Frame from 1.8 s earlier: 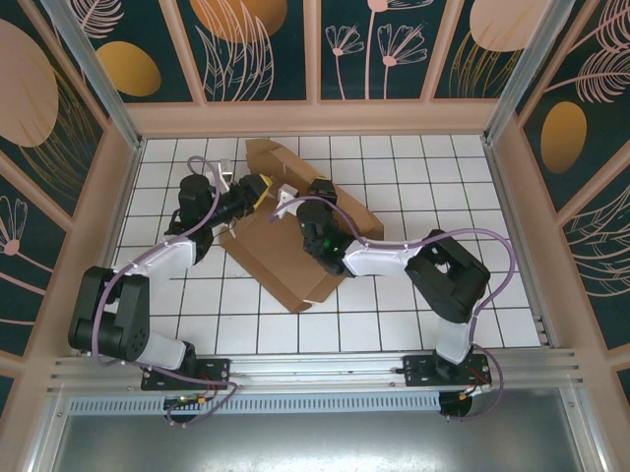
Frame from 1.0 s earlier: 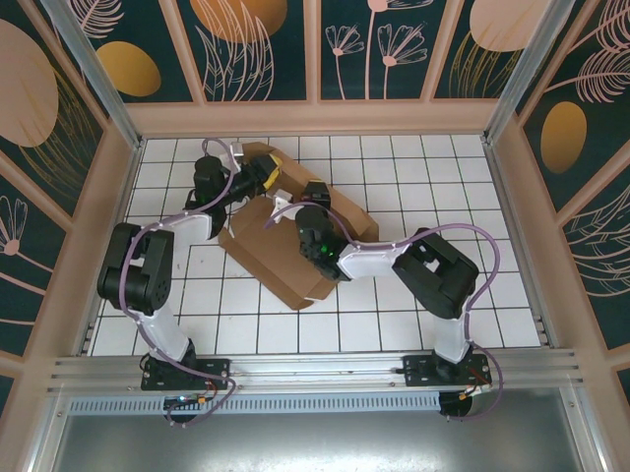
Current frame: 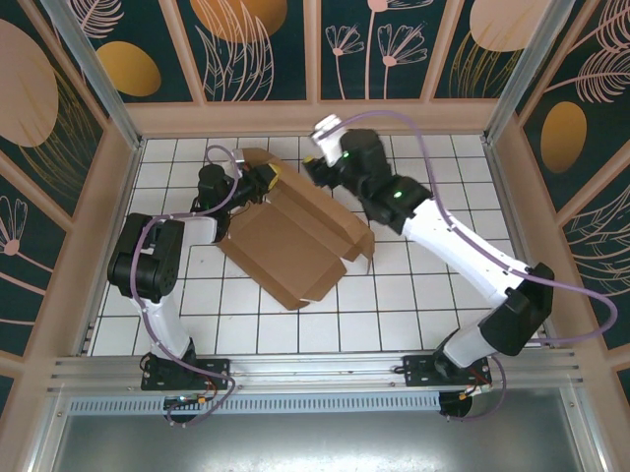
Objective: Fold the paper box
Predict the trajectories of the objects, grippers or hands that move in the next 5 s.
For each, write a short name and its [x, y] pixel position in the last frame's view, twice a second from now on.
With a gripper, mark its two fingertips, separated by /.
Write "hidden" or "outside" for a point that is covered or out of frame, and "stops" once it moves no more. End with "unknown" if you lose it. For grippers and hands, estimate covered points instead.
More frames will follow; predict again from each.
brown cardboard box: [290, 228] [290, 227] [290, 225] [292, 225] [297, 230] [302, 244] stops
robot's left gripper: [280, 170]/[280, 170] [280, 174]/[280, 173] [286, 173]/[287, 170] [285, 172]/[285, 171] [274, 171]/[275, 170] [269, 196]/[269, 196] [266, 198]/[266, 197] [268, 196]/[268, 196] stops
robot's right gripper: [309, 159]/[335, 141] [315, 197]/[337, 186] [315, 199]/[332, 189] [316, 196]/[336, 185] [348, 160]/[372, 161] [347, 179]/[368, 185] [358, 181]/[378, 192] [354, 194]/[375, 204] [343, 191]/[360, 201] [345, 191]/[360, 202] [372, 226]/[373, 227]

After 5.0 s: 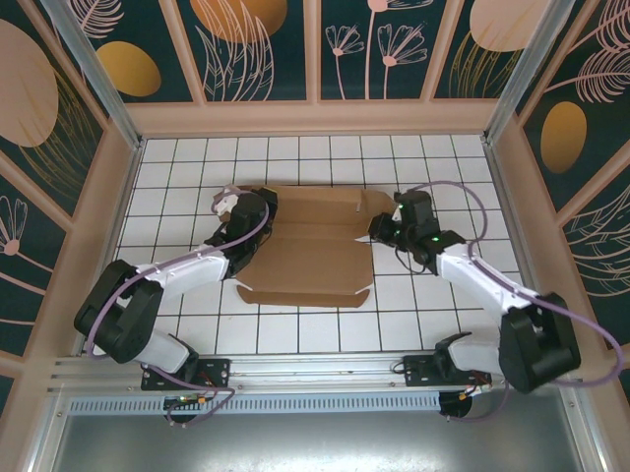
brown cardboard box: [305, 243] [305, 243] [305, 243] [305, 243] [304, 242] [301, 244] [298, 247] [295, 250] stops
robot's right gripper: [372, 225]/[374, 226] [374, 228]/[378, 230] [374, 228]/[378, 230] [346, 226]/[352, 228] [403, 180]/[413, 183] [395, 205]/[404, 208] [361, 216]/[370, 215] [352, 227]/[362, 222] [347, 230]/[360, 223] [342, 233]/[358, 224] [345, 221]/[352, 218]

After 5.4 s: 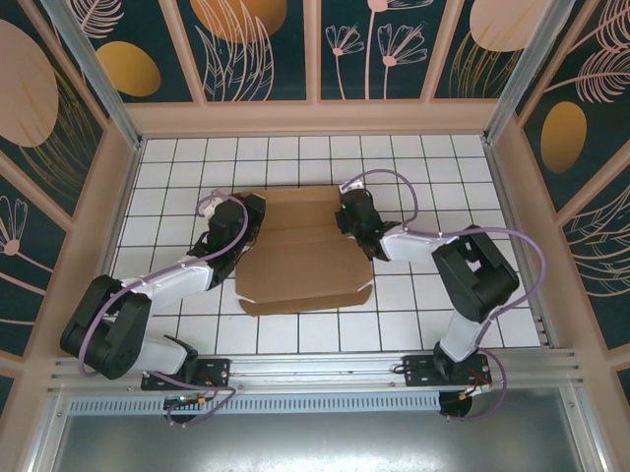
brown cardboard box: [300, 250] [304, 247] [301, 247] [314, 248] [320, 249] [320, 248] [319, 248] stops
robot's left gripper: [260, 198]/[260, 198] [261, 198]/[261, 198] [262, 198]/[262, 197] [279, 195]/[279, 195] [288, 198]/[290, 194] [251, 188]/[267, 181] [264, 200]/[278, 194] [261, 190]/[272, 185] [200, 186]/[209, 182] [219, 202]/[228, 201] [243, 214]/[253, 214]
robot's right gripper: [349, 208]/[353, 207] [348, 202]/[355, 201] [349, 220]/[377, 214] [371, 180]/[398, 180] [370, 195]/[394, 198] [370, 194]/[394, 198] [369, 194]/[392, 199] [369, 194]/[391, 199] [368, 194]/[390, 198] [362, 196]/[385, 200] [362, 195]/[384, 198]

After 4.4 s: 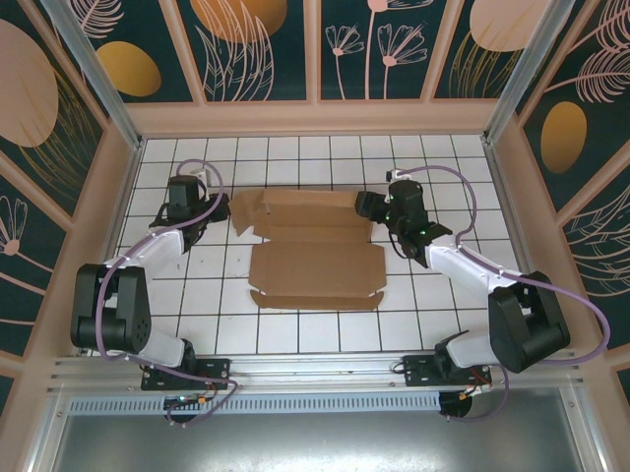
robot's left gripper: [215, 202]/[225, 200] [239, 212]/[249, 212] [248, 216]/[259, 217] [246, 213]/[262, 218] [251, 211]/[269, 219] [261, 208]/[276, 220] [259, 211]/[274, 223] [238, 199]/[258, 210] [219, 209]/[231, 211] [244, 217]/[261, 223] [251, 214]/[270, 223]

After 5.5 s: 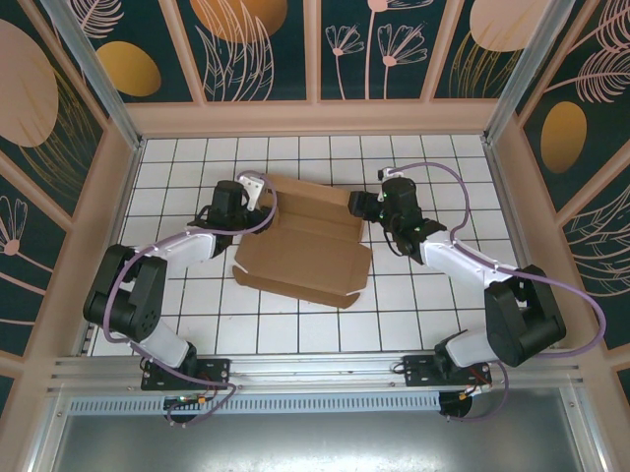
brown cardboard box: [305, 243] [303, 241] [300, 238] [307, 238] [310, 246] [313, 254] [315, 258] [316, 258] [316, 258] [314, 258] [310, 255]
robot's left gripper: [248, 202]/[268, 209] [253, 188]/[275, 202] [263, 175]/[278, 187] [261, 182]/[269, 185] [267, 202]/[274, 205] [270, 205]/[279, 207] [268, 204]/[286, 210] [229, 197]/[241, 198] [257, 222]/[275, 229] [256, 209]/[275, 218] [259, 197]/[279, 210]
robot's right gripper: [355, 196]/[379, 198] [353, 195]/[376, 197] [354, 190]/[377, 192] [356, 187]/[379, 189] [350, 190]/[377, 189] [323, 200]/[330, 198] stops

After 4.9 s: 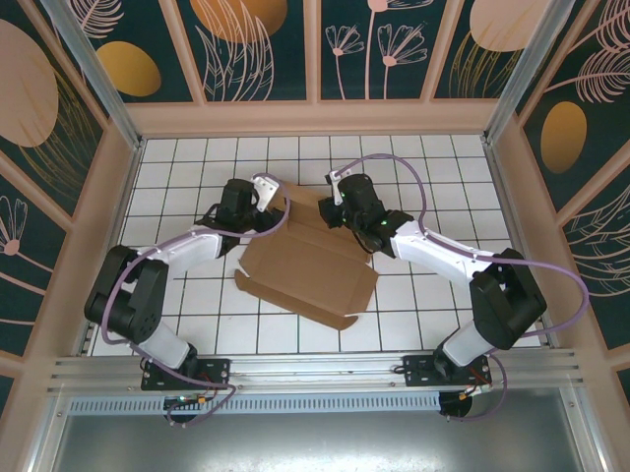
robot's left gripper: [257, 197]/[277, 210] [267, 191]/[282, 204] [276, 193]/[279, 195] [273, 201]/[275, 202] [270, 203]/[272, 204] [264, 207]/[268, 208] [261, 208]/[273, 210] [256, 203]/[275, 205] [246, 173]/[264, 172] [250, 187]/[266, 185] [218, 169]/[239, 165]
robot's right gripper: [323, 203]/[330, 201] [322, 204]/[329, 201] [320, 204]/[328, 201] [313, 190]/[334, 185] [300, 191]/[320, 188] [288, 192]/[304, 188] [291, 193]/[310, 189] [317, 181]/[339, 179] [325, 189]/[346, 186] [325, 190]/[346, 186] [318, 199]/[326, 196]

